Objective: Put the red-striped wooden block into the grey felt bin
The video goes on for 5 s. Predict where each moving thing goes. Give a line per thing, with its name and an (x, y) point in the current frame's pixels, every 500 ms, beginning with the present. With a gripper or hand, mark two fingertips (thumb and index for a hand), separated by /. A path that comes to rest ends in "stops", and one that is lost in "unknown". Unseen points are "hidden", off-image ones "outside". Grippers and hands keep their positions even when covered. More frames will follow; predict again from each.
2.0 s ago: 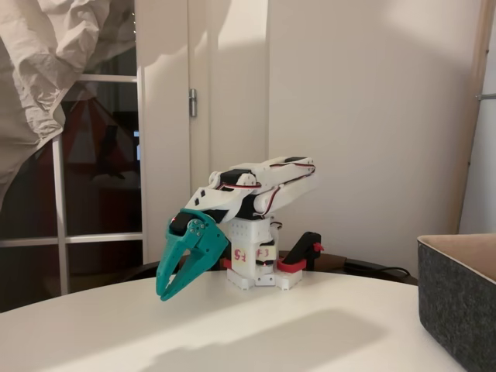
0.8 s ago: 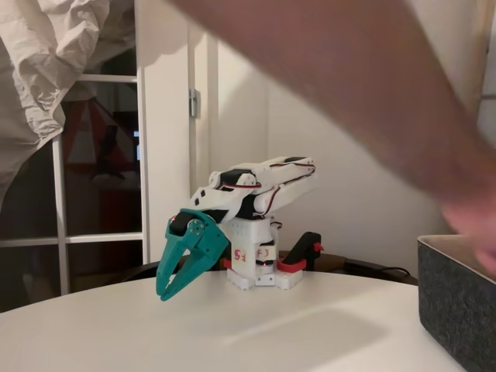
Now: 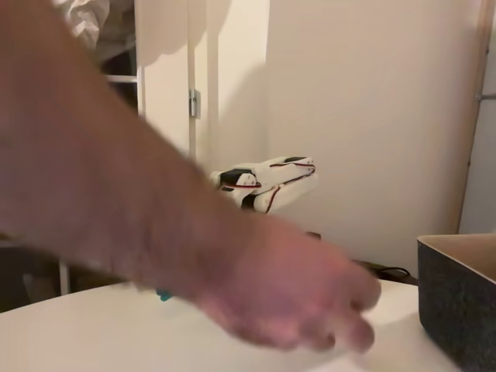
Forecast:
teal gripper: (163, 300)/(159, 295) (163, 300)/(159, 295) (163, 300)/(159, 295) (163, 300)/(159, 295) (161, 297)/(157, 292) (160, 295)/(156, 289) (158, 292)/(154, 286) (172, 189)/(174, 181) (229, 155)/(233, 140) (292, 172)/(302, 146) (301, 228)/(318, 207)
human hand: (333, 318)/(363, 307) (337, 341)/(374, 346) outside outside outside outside outside outside outside outside outside

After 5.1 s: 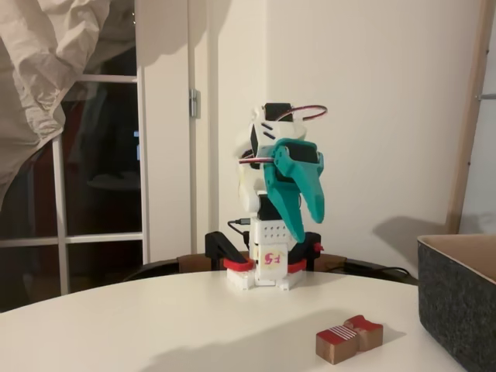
red-striped wooden block: (350, 339) (350, 339) (350, 339) (350, 339) (350, 339) (350, 339) (350, 339) (350, 341) (357, 345) (372, 325) (403, 241)
teal gripper: (301, 241)/(319, 222) (300, 264)/(328, 259) (300, 286)/(336, 297) (313, 294)/(352, 307) (325, 303)/(368, 317) (327, 313)/(370, 333) (327, 323)/(369, 349) (328, 334)/(360, 361) (342, 338)/(363, 361) (355, 320)/(379, 339) (384, 245)/(413, 245)

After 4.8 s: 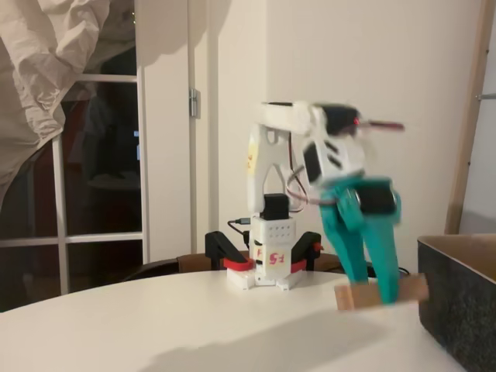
red-striped wooden block: (382, 292) (435, 163) (479, 176) hidden hidden hidden hidden hidden hidden hidden hidden
teal gripper: (361, 291)/(389, 302) (419, 177)/(450, 158) (461, 182)/(485, 162) (469, 185)/(493, 160) (458, 156)/(489, 120) (354, 172)/(363, 136) (213, 217)/(193, 190) (184, 255)/(171, 242) (181, 283)/(172, 277) (188, 298)/(181, 293) (191, 305)/(188, 301)

